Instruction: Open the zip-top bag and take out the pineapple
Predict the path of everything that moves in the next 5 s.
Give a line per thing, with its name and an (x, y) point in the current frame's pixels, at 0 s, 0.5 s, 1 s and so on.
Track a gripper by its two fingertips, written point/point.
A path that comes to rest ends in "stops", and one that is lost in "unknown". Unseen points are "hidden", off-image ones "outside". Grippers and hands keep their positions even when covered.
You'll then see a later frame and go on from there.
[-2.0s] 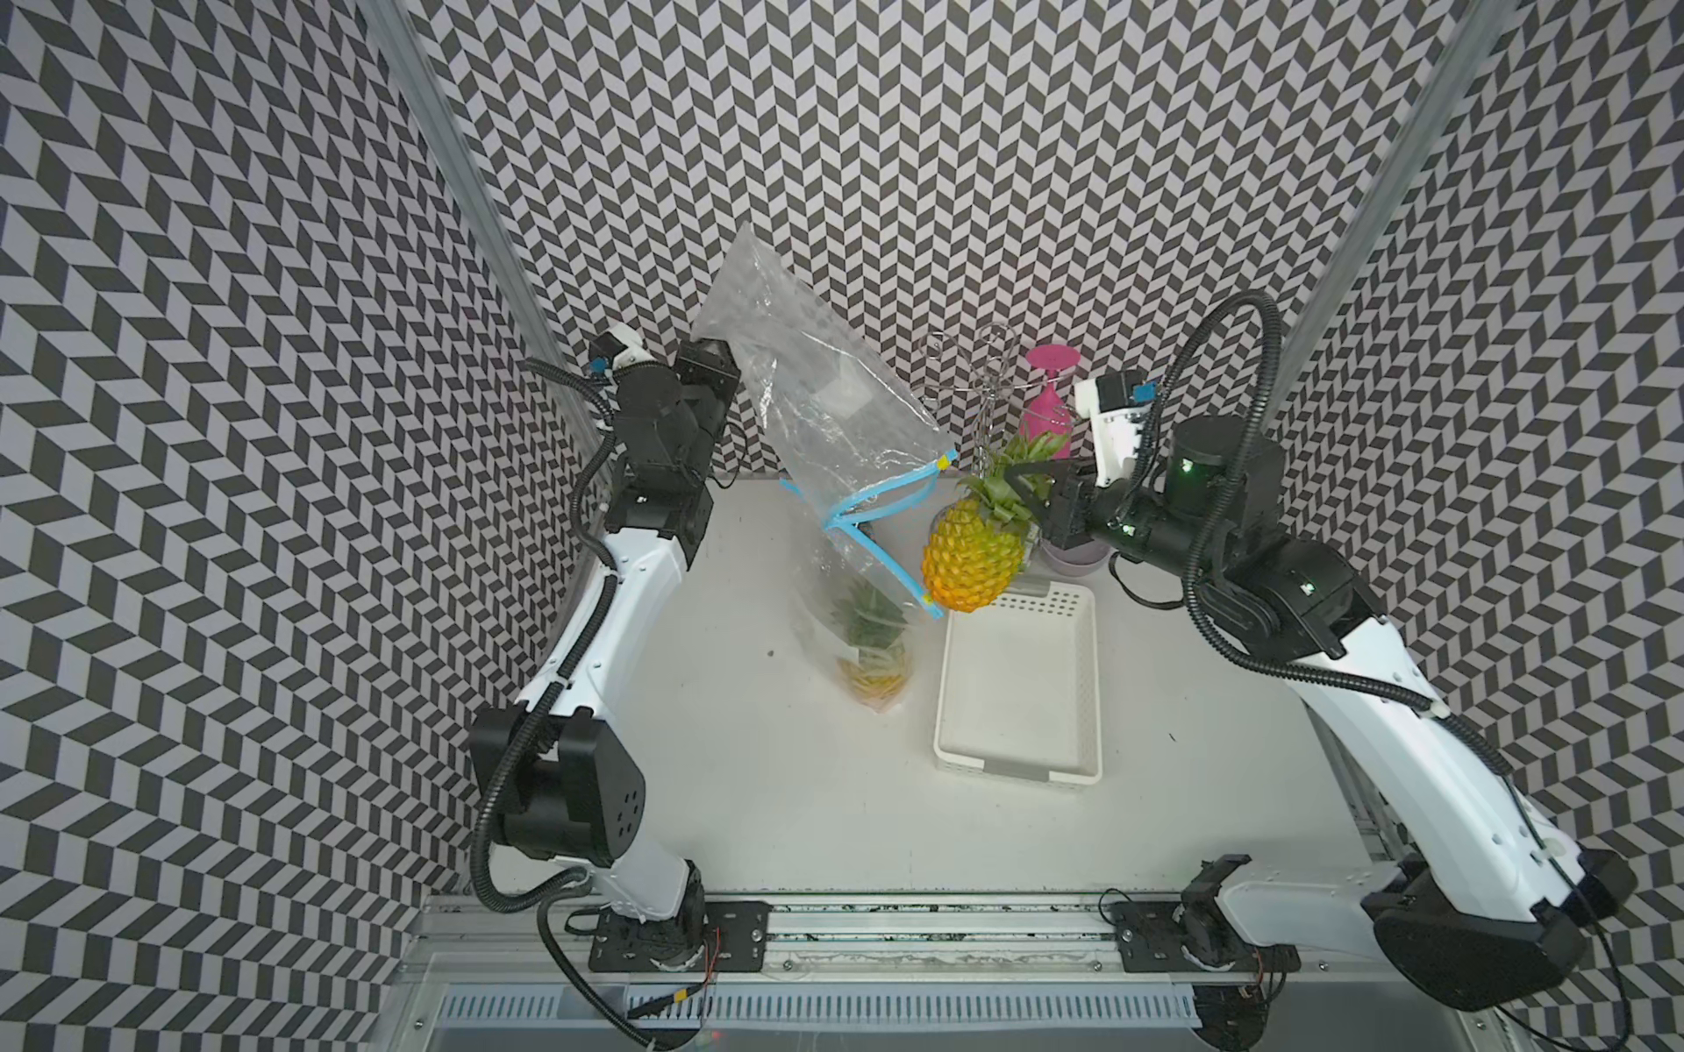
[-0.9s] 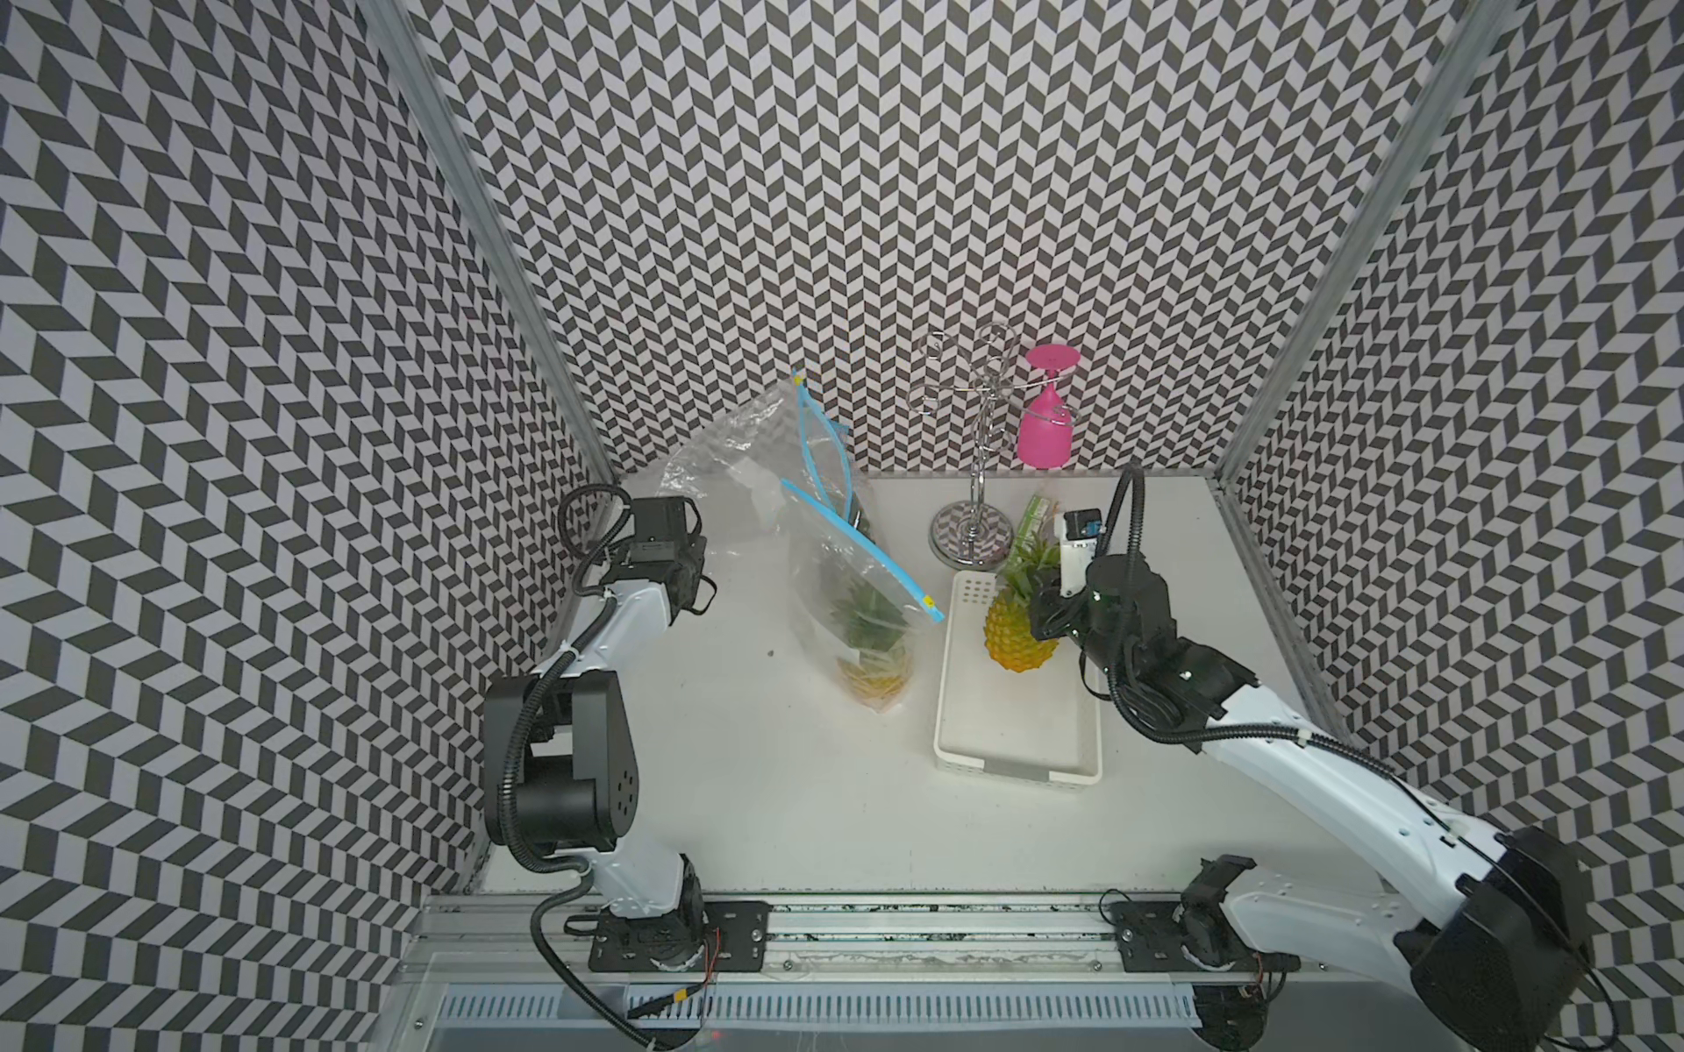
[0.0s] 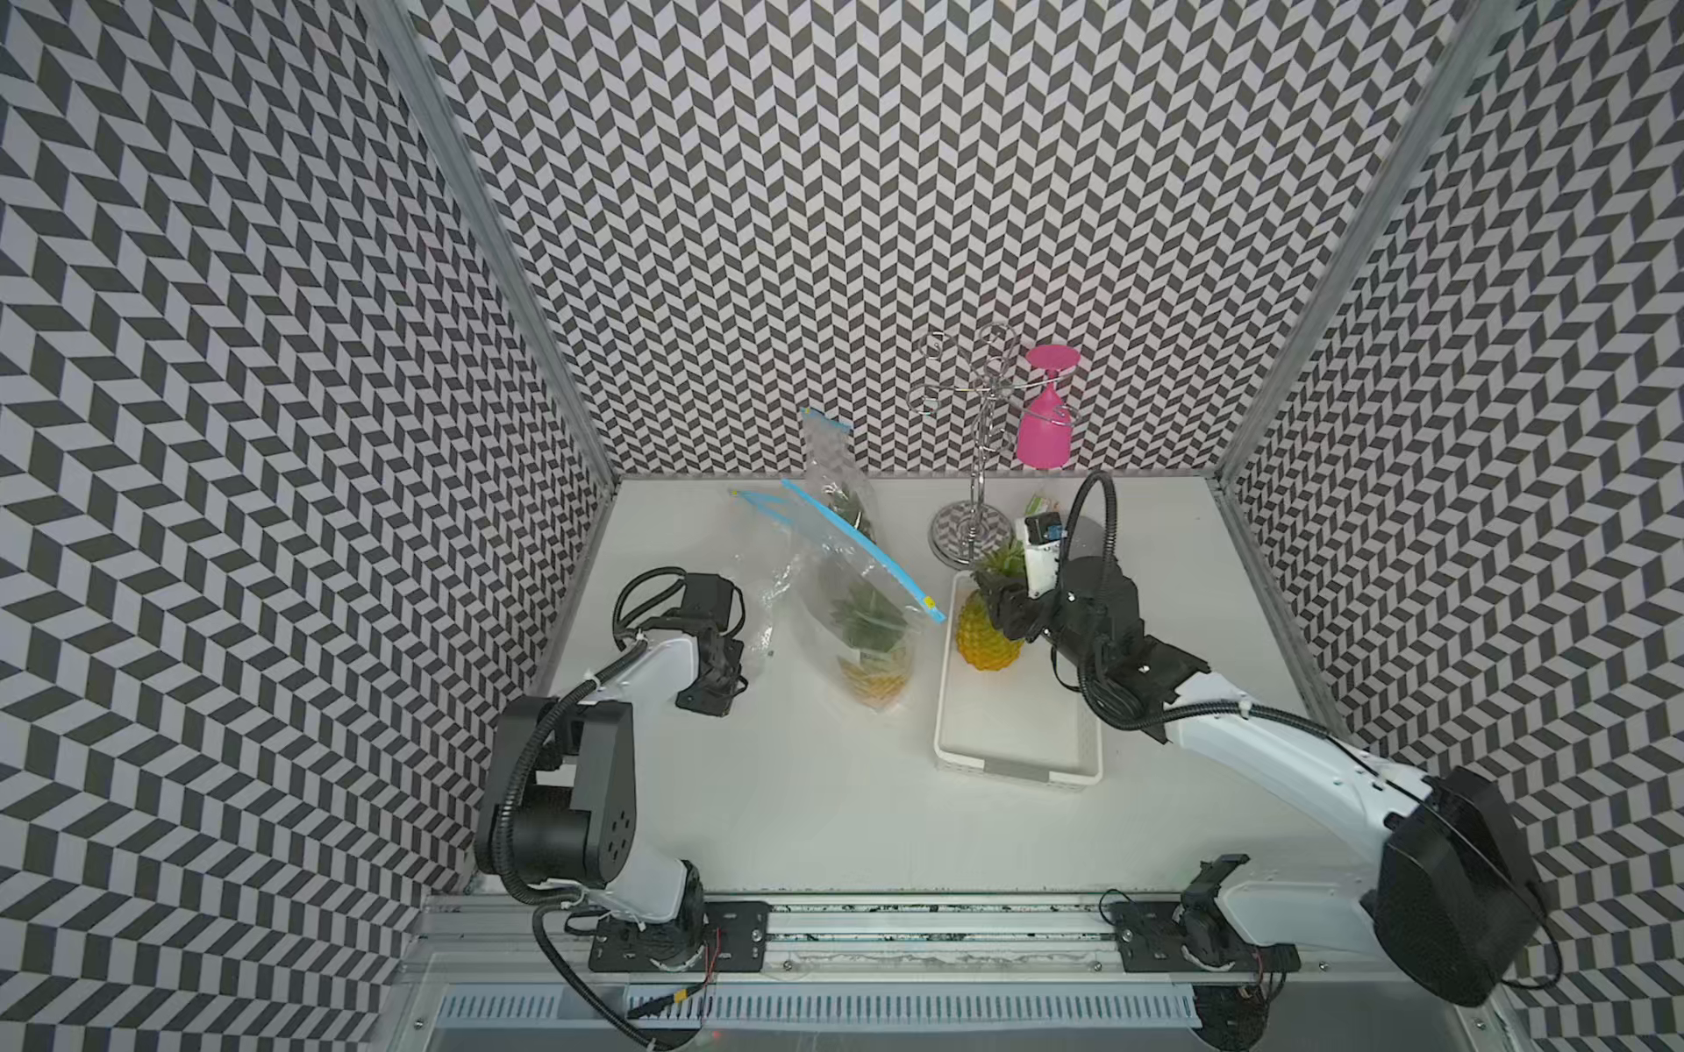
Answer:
clear zip-top bag: (766, 565) (750, 573) (734, 600) stops
clear zip-top bag: (860, 605) (860, 605) (860, 605) (860, 605) (863, 596) (868, 603) (876, 619) (881, 629) stops
robot's left gripper: (724, 689)/(725, 686) (734, 699)/(748, 670) (756, 691)/(774, 658) (768, 694)/(788, 658) (771, 693)/(800, 641) (786, 607)/(815, 553) (880, 577)/(901, 531) (885, 598)/(907, 561) (904, 617)/(914, 604) (901, 622)/(903, 619) (893, 627)/(905, 614)
robot's right gripper: (979, 573)/(1018, 559) (940, 602)/(966, 581) (926, 624)/(940, 615) (925, 622)/(929, 619) (932, 601)/(932, 600) (931, 585)/(932, 584) (905, 607)/(907, 605) (907, 607)/(908, 605) (904, 612)/(905, 610) (901, 635)/(903, 633) (902, 635)/(904, 633)

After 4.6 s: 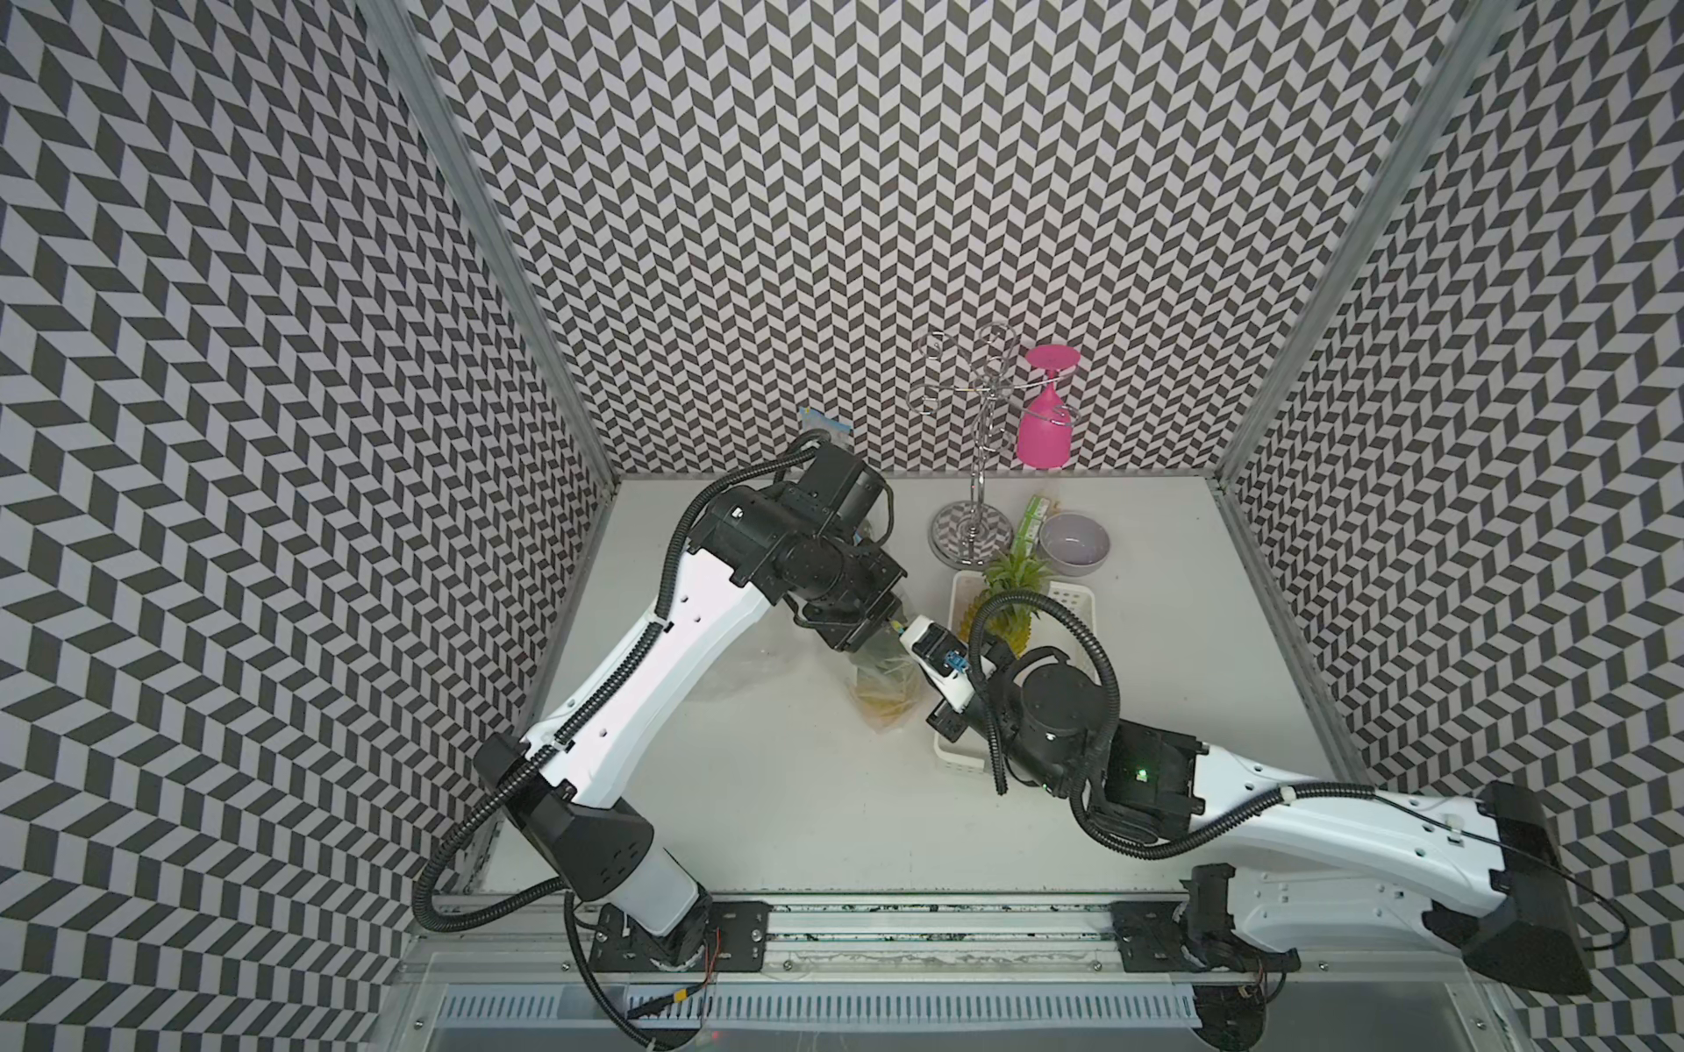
robot's left gripper: (900, 623)/(903, 620) (894, 628)/(905, 615) (896, 630)/(907, 617) (901, 630)/(904, 626) (897, 622)/(899, 619) (895, 608)/(897, 605) (897, 601)/(899, 599) (894, 603)/(897, 600) (897, 605)/(900, 603) (891, 595)/(893, 593) (867, 565)/(870, 563)

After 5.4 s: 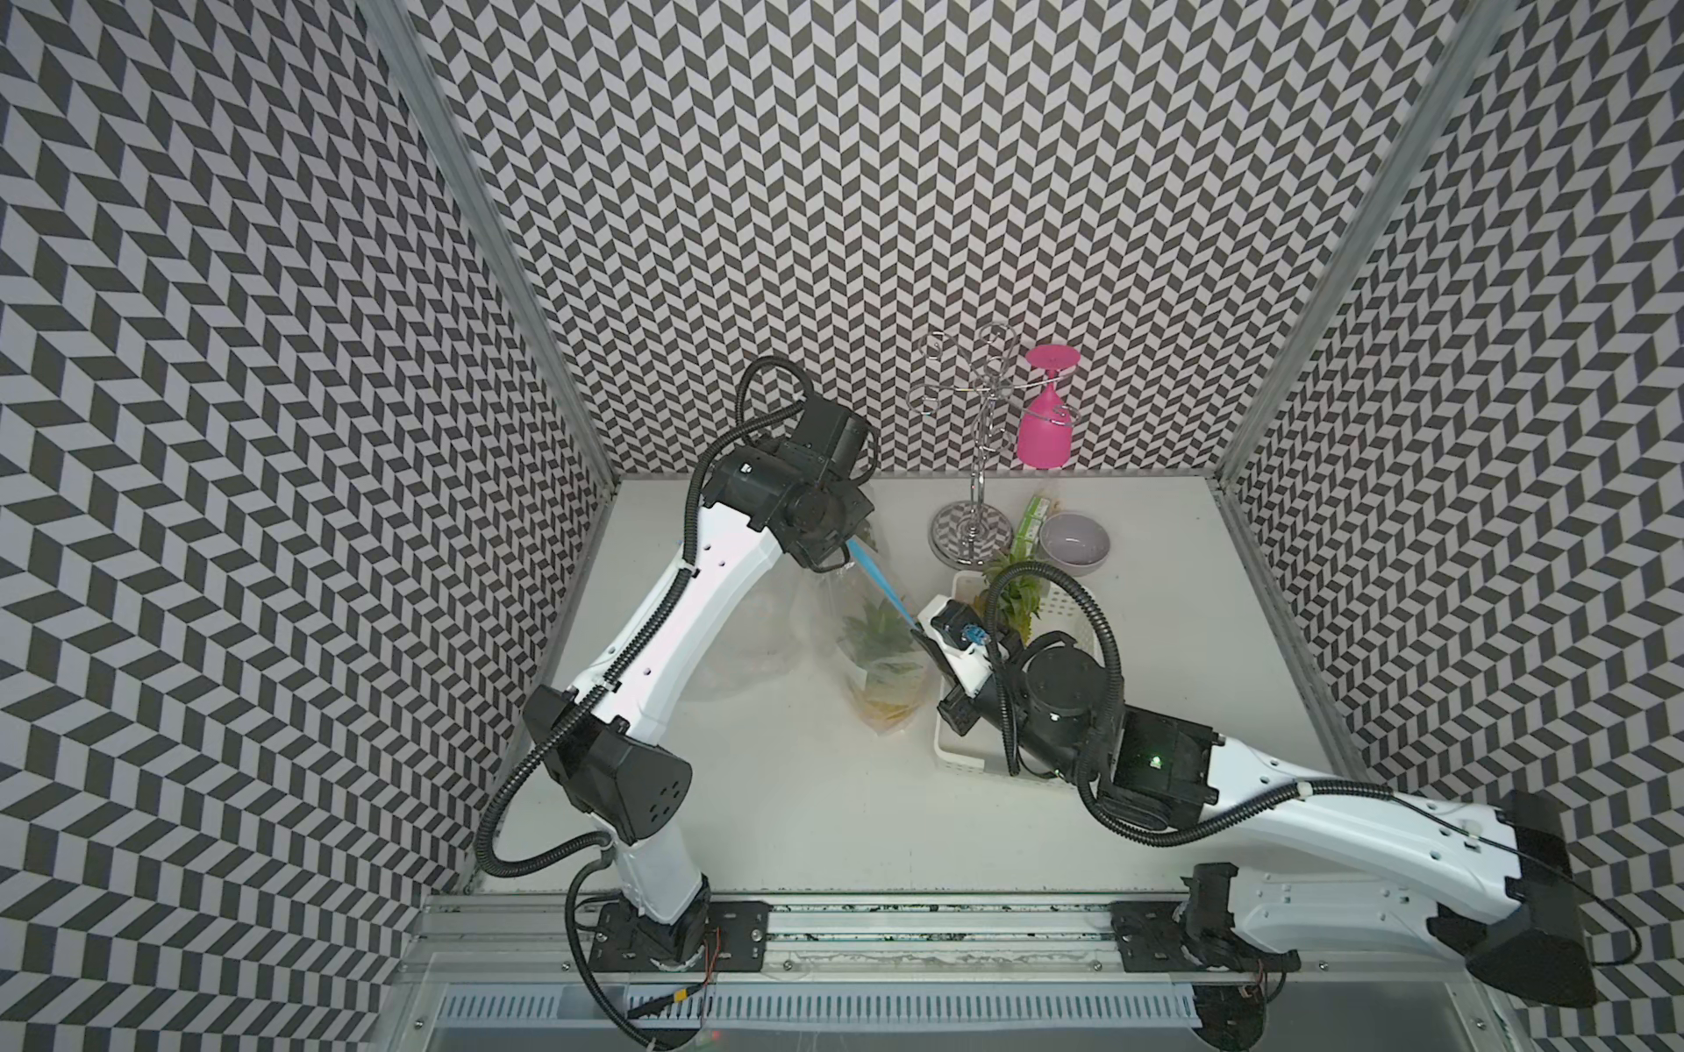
robot's left gripper: (836, 525)/(839, 523) (820, 498)/(822, 496) (823, 492)/(825, 490) (815, 491)/(818, 489) (832, 508)/(834, 505) (840, 509)/(842, 507) (845, 511)/(847, 509) (860, 516)/(862, 514) (867, 533)/(869, 531) (861, 563)/(863, 560) (855, 589)/(857, 587)
robot's right gripper: (912, 633)/(913, 631) (911, 632)/(912, 630) (912, 630)/(914, 628) (913, 627)/(914, 625) (905, 632)/(926, 610) (865, 572)/(867, 570) (884, 580)/(886, 579) (883, 591)/(884, 591) (877, 618)/(923, 603) (854, 651)/(910, 627) (856, 656)/(917, 624)

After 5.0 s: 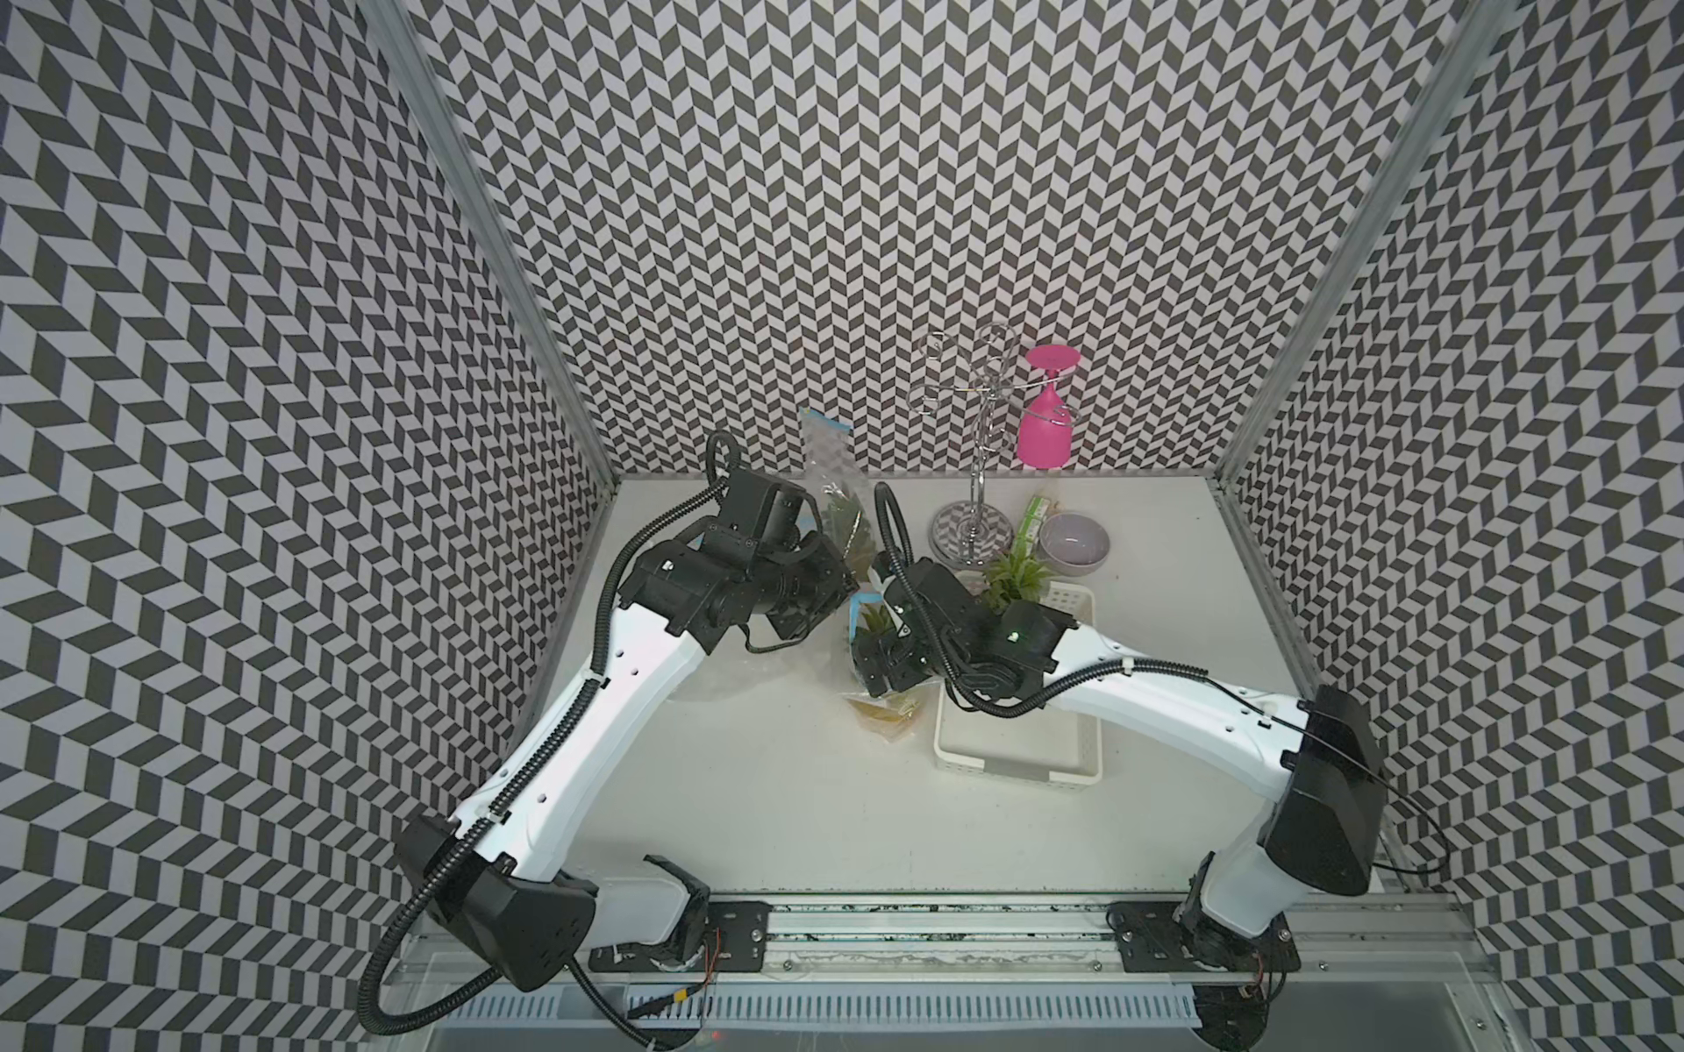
yellow pineapple: (887, 679) (887, 679) (887, 679) (889, 671) (901, 635) (900, 616) (911, 606) (950, 535) (968, 481) (1004, 452) (1050, 552)
clear zip-top bag: (887, 663) (887, 664) (887, 665) (889, 658) (903, 620) (906, 599) (909, 604) (899, 587) (885, 571) (877, 585) (856, 550)
robot's left gripper: (855, 589)/(857, 587) (857, 599)/(859, 597) (864, 602)/(866, 600) (869, 599)/(871, 596) (809, 590)/(846, 539) (812, 632)/(833, 561) (836, 618)/(837, 617) (800, 610)/(800, 609) (795, 592)/(796, 591) (805, 530)/(805, 529) (805, 418)/(805, 417)
robot's right gripper: (856, 656)/(917, 624) (852, 652)/(912, 620) (852, 642)/(912, 610) (866, 624)/(876, 618) (900, 607)/(908, 602) (915, 558)/(923, 554) (918, 560)/(927, 556) (980, 480)/(988, 477) (1023, 417)/(1030, 416) (1072, 376)/(1078, 376) (1102, 477)/(1114, 478)

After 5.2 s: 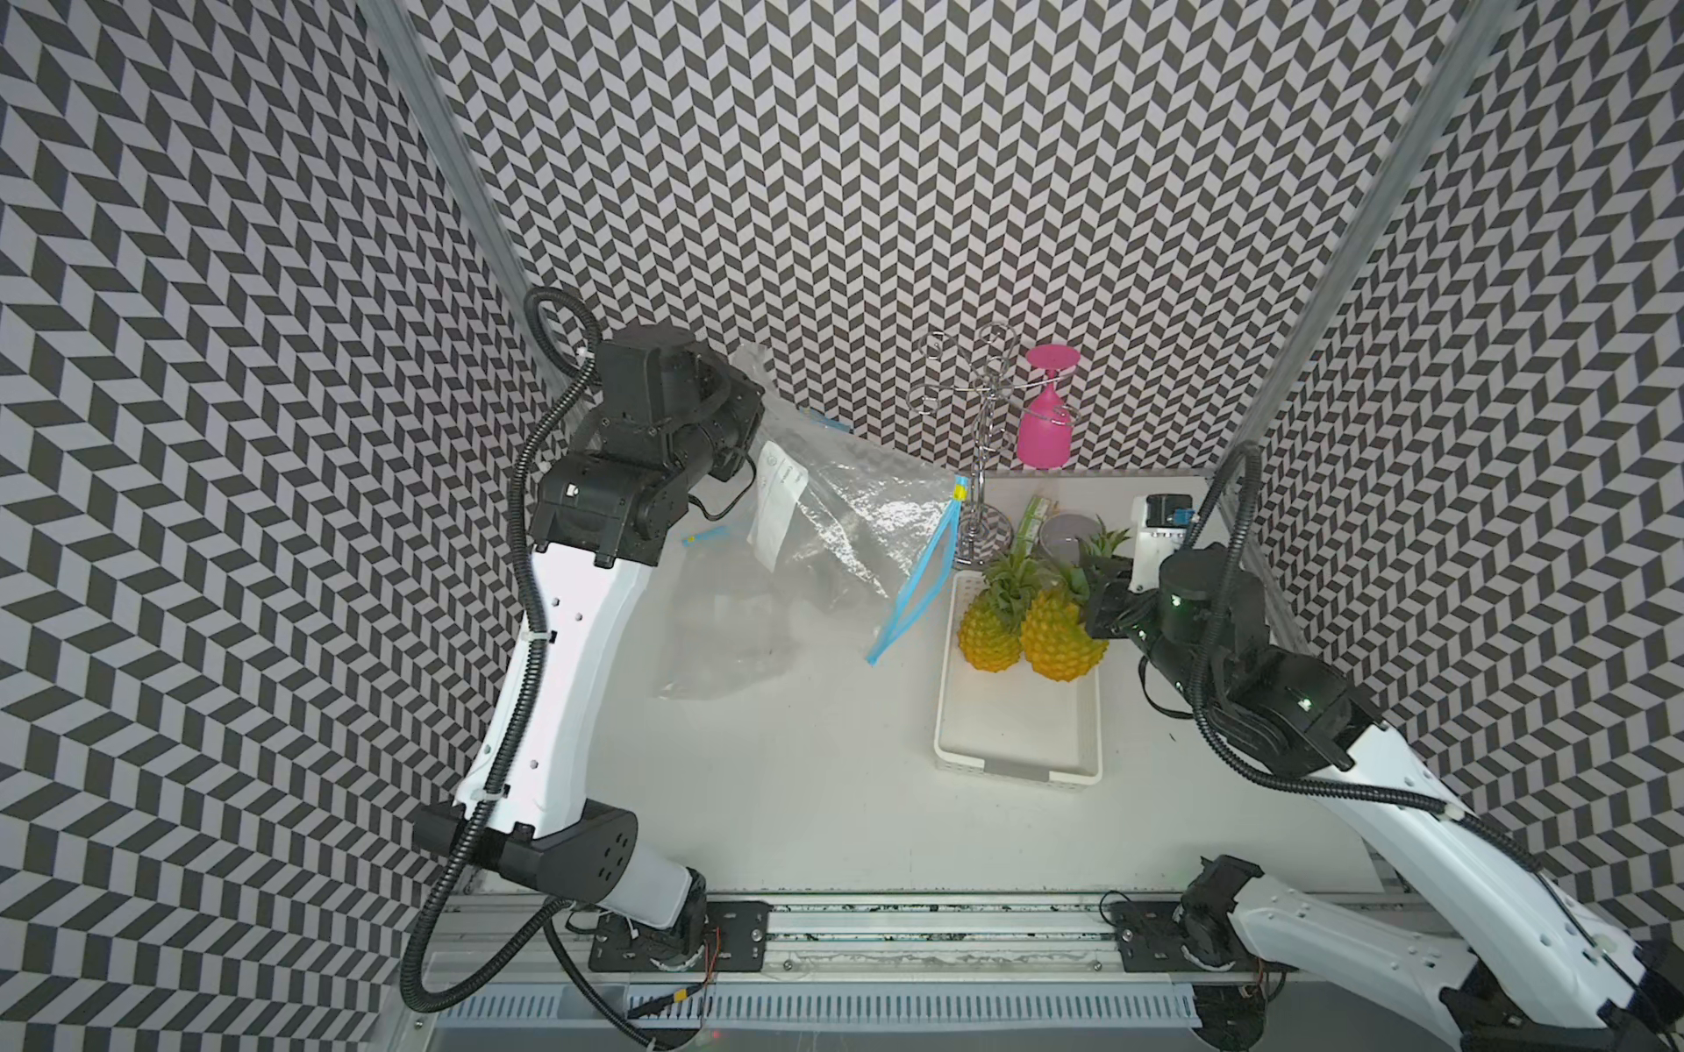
yellow pineapple: (1071, 618) (1060, 660) stops
clear zip-top bag: (845, 526) (791, 594) (768, 605) (753, 607) (750, 610) (750, 610) (752, 613) (760, 615) (764, 617) (753, 634) (758, 639)
yellow pineapple: (850, 544) (850, 544) (850, 544) (851, 547) (852, 550) (852, 550) (860, 556) (888, 577) (905, 616) (887, 666) (887, 671)
clear zip-top bag: (842, 510) (842, 510) (842, 510) (842, 510) (842, 510) (841, 510) (851, 511) (882, 525) (893, 566) (871, 616) (874, 630)
robot's left gripper: (757, 390)/(758, 389) (708, 458)/(709, 457) (705, 494)/(706, 493) (701, 508)/(704, 507) (690, 539)/(739, 508) (697, 618)/(741, 570) (703, 644)/(740, 602) (709, 621)/(738, 588) (733, 579)/(765, 544) (775, 516)/(809, 468) (824, 539)/(839, 523)
robot's right gripper: (1089, 558)/(1101, 558) (1067, 616)/(1077, 615) (1068, 615)/(1078, 614) (996, 572)/(1051, 560) (817, 519)/(876, 497) (799, 462)/(856, 449) (826, 477)/(827, 477) (881, 479)/(883, 479) (905, 547)/(907, 546) (903, 600)/(904, 599) (907, 612)/(908, 611)

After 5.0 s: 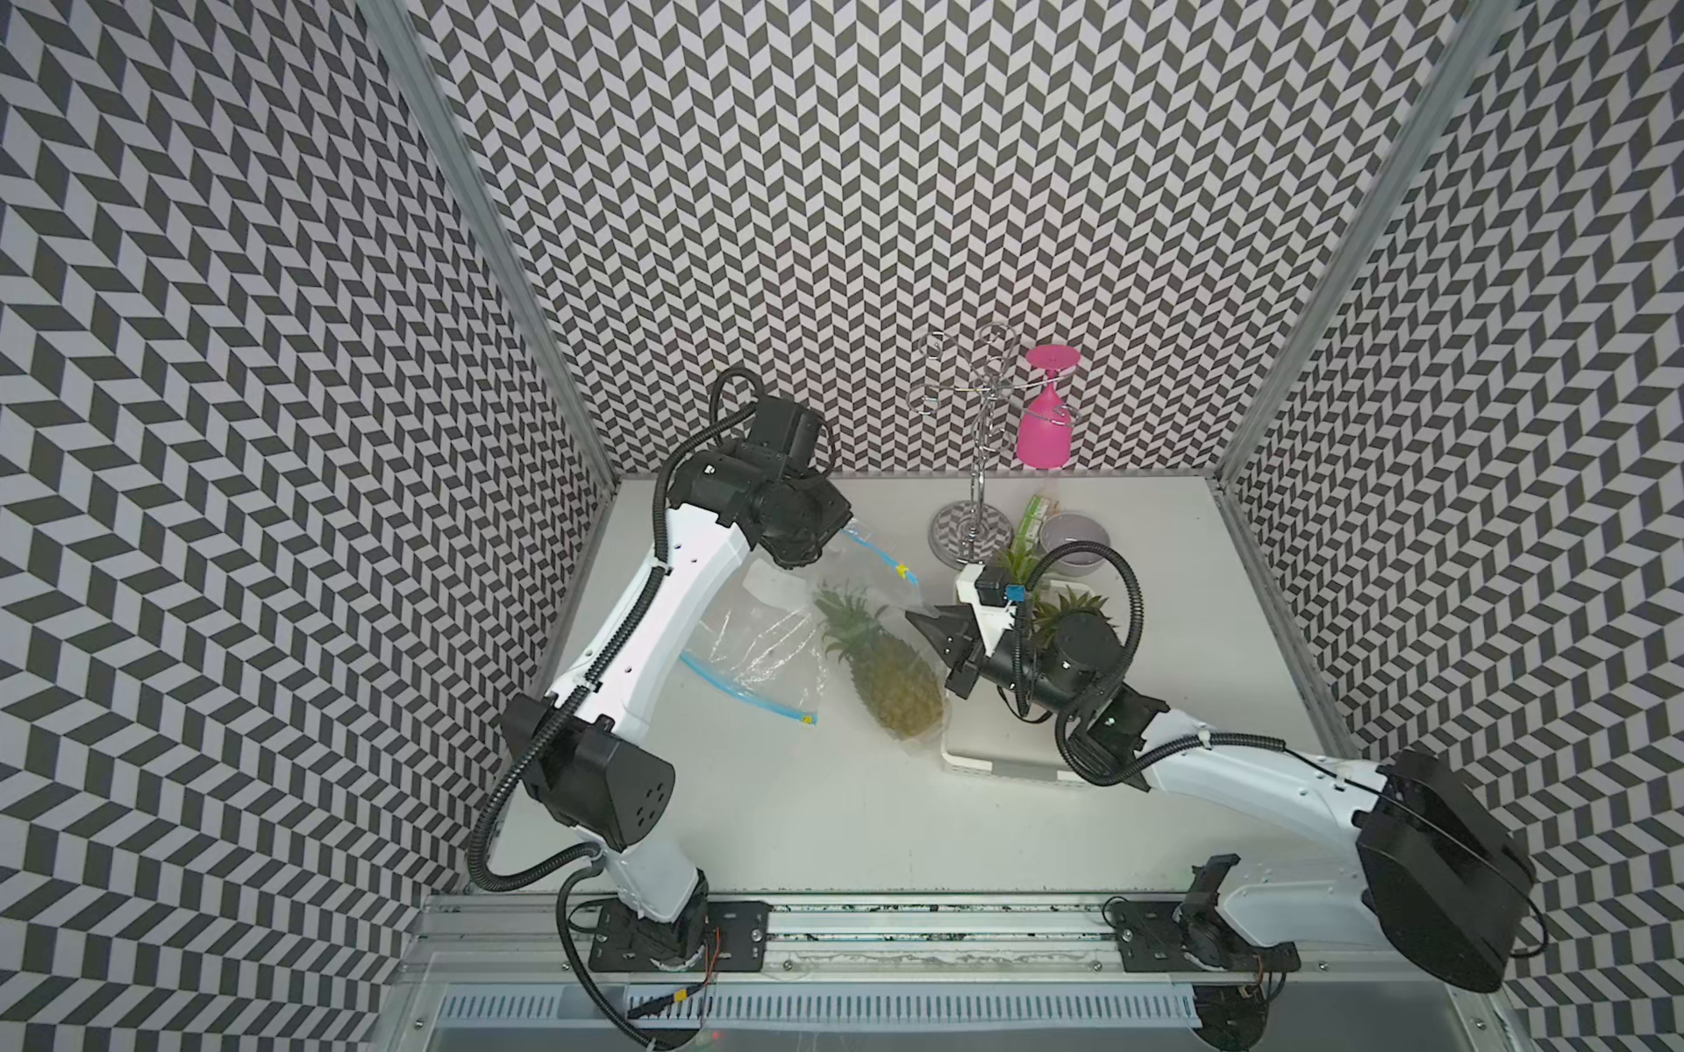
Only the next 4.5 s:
clear zip-top bag: (874, 629) (876, 651) (879, 663) (880, 662) (880, 660) (875, 655) (869, 657) (865, 666) (861, 669) (849, 675)
robot's left gripper: (822, 541)/(842, 519) (834, 565)/(835, 564) (840, 571)/(840, 570) (839, 570)/(839, 569) (839, 570)/(840, 569) (829, 580)/(848, 558) (869, 631)/(890, 605) (910, 663)/(921, 651) (906, 658)/(910, 654) (894, 654)/(897, 651)
robot's right gripper: (906, 611)/(907, 610) (900, 672)/(920, 637) (895, 731)/(917, 688) (887, 702)/(896, 686) (891, 688)/(896, 681) (906, 670)/(907, 668) (910, 665)/(911, 663) (907, 660)/(909, 658) (906, 668)/(908, 666) (910, 676)/(911, 674)

